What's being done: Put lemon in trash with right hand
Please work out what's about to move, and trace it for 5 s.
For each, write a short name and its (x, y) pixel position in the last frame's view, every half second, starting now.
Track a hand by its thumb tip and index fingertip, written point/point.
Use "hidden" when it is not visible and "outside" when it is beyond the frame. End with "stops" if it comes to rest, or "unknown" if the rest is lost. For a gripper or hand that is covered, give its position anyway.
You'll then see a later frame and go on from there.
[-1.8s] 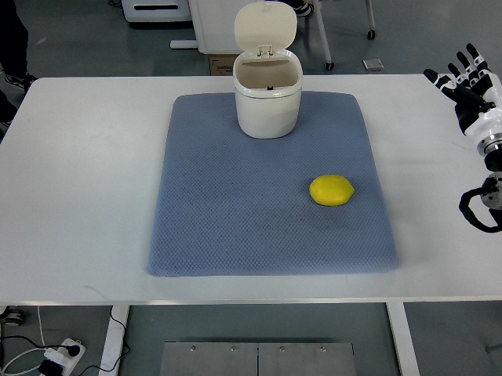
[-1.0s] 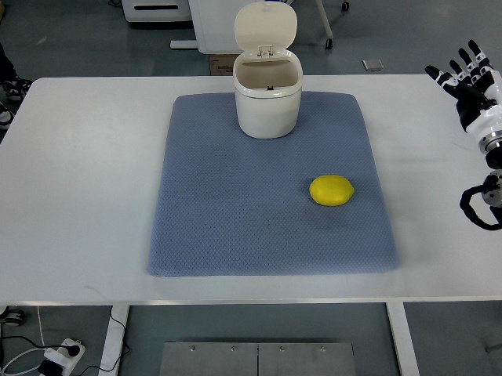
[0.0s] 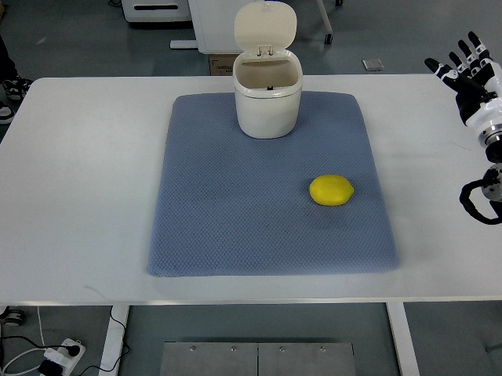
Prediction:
yellow lemon: (332, 190) (332, 190) (332, 190) (332, 190) (332, 190) (332, 190) (332, 190) (332, 190) (332, 187) (343, 153) (348, 97)
black and white robot hand: (426, 61)/(471, 33) (395, 94)/(431, 53) (366, 148)/(381, 90) (350, 183)/(351, 118) (340, 191)/(341, 129) (331, 199)/(330, 139) (323, 206)/(321, 148) (324, 208)/(320, 154) (326, 203)/(320, 164) (336, 166)/(331, 136) (341, 110)/(337, 79)

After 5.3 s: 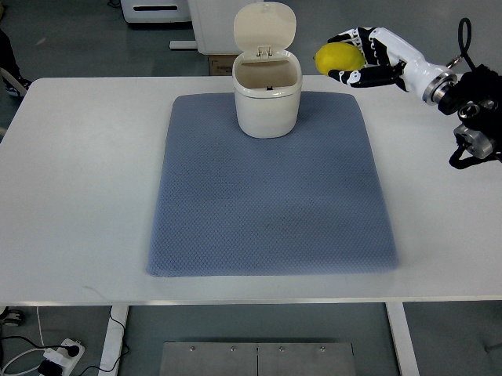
yellow lemon: (339, 60) (304, 42) (283, 39) (282, 49) (289, 53) hidden hidden hidden hidden hidden hidden
black and white robot hand: (329, 73)/(328, 41) (293, 57)/(292, 25) (270, 54)/(270, 21) (271, 64)/(271, 33) (279, 70)/(280, 37) (283, 83)/(287, 35) (288, 97)/(294, 34) (318, 79)/(335, 21) (362, 57)/(392, 21) (380, 63)/(415, 38) (380, 86)/(412, 61)

